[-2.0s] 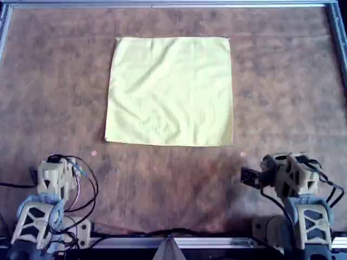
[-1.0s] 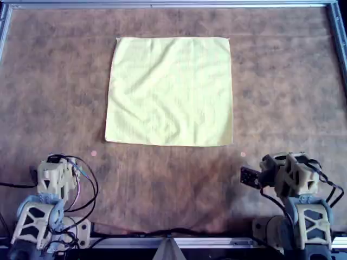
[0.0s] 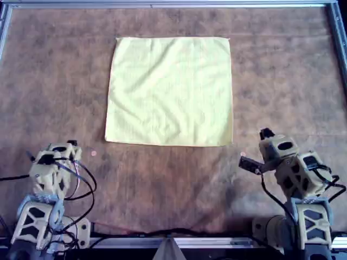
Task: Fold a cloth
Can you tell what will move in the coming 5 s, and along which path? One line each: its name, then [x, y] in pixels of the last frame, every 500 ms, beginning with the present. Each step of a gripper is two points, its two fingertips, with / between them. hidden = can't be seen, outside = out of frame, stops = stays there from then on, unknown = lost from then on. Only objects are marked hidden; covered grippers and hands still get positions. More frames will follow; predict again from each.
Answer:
left gripper: [73, 142]/[73, 142] [82, 139]/[82, 139] [92, 151]/[92, 151] [98, 147]/[98, 147] [100, 147]/[98, 144] [110, 143]/[103, 134] [115, 142]/[108, 132] [115, 136]/[113, 134] [115, 136]/[113, 134] [116, 133]/[115, 131] [118, 127]/[117, 126]
right gripper: [264, 130]/[264, 130] [250, 132]/[250, 132] [236, 142]/[236, 142] [233, 145]/[233, 145] [227, 149]/[230, 138] [216, 148]/[228, 134] [218, 145]/[226, 132] [226, 138]/[228, 135] [227, 141]/[229, 139] [229, 138]/[230, 136] [230, 130]/[231, 128]

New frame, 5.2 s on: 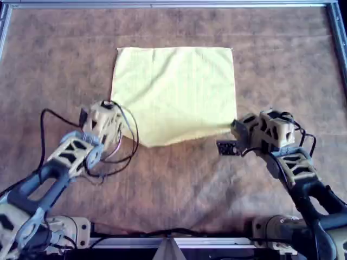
pale yellow cloth: [173, 95] [174, 84] [174, 78] [174, 76] stops
left gripper: [119, 125]/[118, 123] [121, 92]/[119, 91] [122, 70]/[121, 69] [120, 62]/[118, 61] [117, 59]/[116, 58] [117, 58]/[114, 56] [118, 60]/[112, 57] [114, 61]/[106, 58] [93, 71]/[85, 68] [64, 99]/[56, 93] [69, 133]/[62, 126]
right gripper: [231, 127]/[232, 125] [229, 88]/[230, 86] [227, 61]/[228, 59] [226, 55]/[228, 53] [230, 49]/[231, 47] [230, 49]/[234, 44] [229, 58]/[234, 49] [233, 72]/[238, 63] [243, 94]/[247, 85] [254, 115]/[258, 107] [253, 136]/[256, 127]

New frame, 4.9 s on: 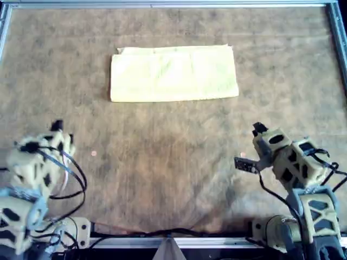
pale yellow cloth: [174, 74] [174, 74] [174, 74] [174, 74] [174, 74] [174, 74] [174, 74] [174, 74] [174, 74] [172, 80] [170, 89]
left gripper: [67, 131]/[58, 121] [76, 141]/[74, 140] [78, 145]/[78, 145] [79, 134]/[79, 133] [98, 119]/[95, 116] [116, 105]/[107, 97] [119, 99]/[110, 91] [122, 94]/[112, 85] [121, 90]/[117, 85] [118, 94]/[116, 92] [114, 102]/[112, 100]
right gripper: [253, 132]/[256, 123] [251, 148]/[254, 139] [249, 151]/[251, 143] [247, 140]/[250, 130] [237, 121]/[239, 110] [226, 109]/[232, 97] [224, 103]/[230, 92] [222, 98]/[229, 87] [225, 92]/[228, 87] [227, 94]/[229, 91] [228, 98]/[230, 95]

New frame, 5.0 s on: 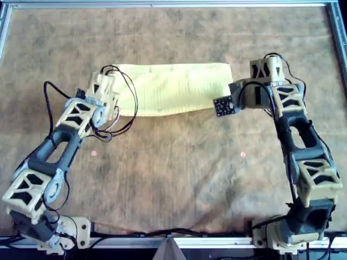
pale yellow cloth: [170, 89] [169, 100] [169, 111] [166, 119] [163, 124] [162, 131] stops
left gripper: [114, 102]/[112, 100] [110, 111]/[108, 109] [106, 120]/[104, 118] [102, 131]/[100, 129] [101, 139]/[98, 136] [104, 145]/[95, 137] [98, 148]/[90, 143] [93, 146]/[87, 142] [88, 141]/[85, 139] [85, 138]/[83, 136] [85, 138]/[83, 136]
right gripper: [228, 98]/[230, 95] [228, 113]/[229, 110] [227, 127]/[229, 124] [228, 135]/[230, 132] [228, 137]/[231, 133] [230, 140]/[232, 131] [235, 147]/[237, 138] [234, 154]/[236, 144] [232, 161]/[234, 150] [228, 168]/[230, 156] [221, 173]/[220, 160]

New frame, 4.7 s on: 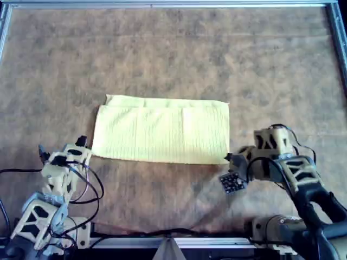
pale yellow cloth: [162, 131] [162, 131] [162, 131] [162, 131] [160, 129] [154, 126] [138, 123] [131, 120] [130, 124] [129, 127] [128, 127]
right gripper: [224, 171]/[226, 157] [219, 175]/[216, 161] [217, 165]/[215, 150] [214, 154]/[213, 150] [211, 143]/[211, 140] [199, 129]/[199, 127] [150, 118]/[150, 115] [119, 116]/[119, 114] [109, 133]/[109, 131] [106, 143]/[103, 136] [118, 137]/[114, 127]

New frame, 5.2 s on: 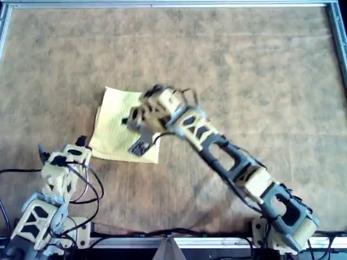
left gripper: [85, 138]/[83, 136] [84, 138]/[83, 136] [69, 135]/[68, 134] [75, 132]/[73, 131] [70, 132]/[68, 132] [66, 135]/[64, 135] [66, 142]/[65, 142] [64, 154]/[64, 154] [61, 159]/[61, 159] [60, 163]/[60, 163] [62, 165]/[62, 165]
right gripper: [125, 131]/[122, 121] [174, 105]/[175, 93] [219, 89]/[220, 76] [289, 96]/[291, 82] [286, 115]/[290, 105] [270, 130]/[272, 126] [269, 132]/[271, 129] [266, 141]/[267, 139] [270, 143]/[271, 141] stops

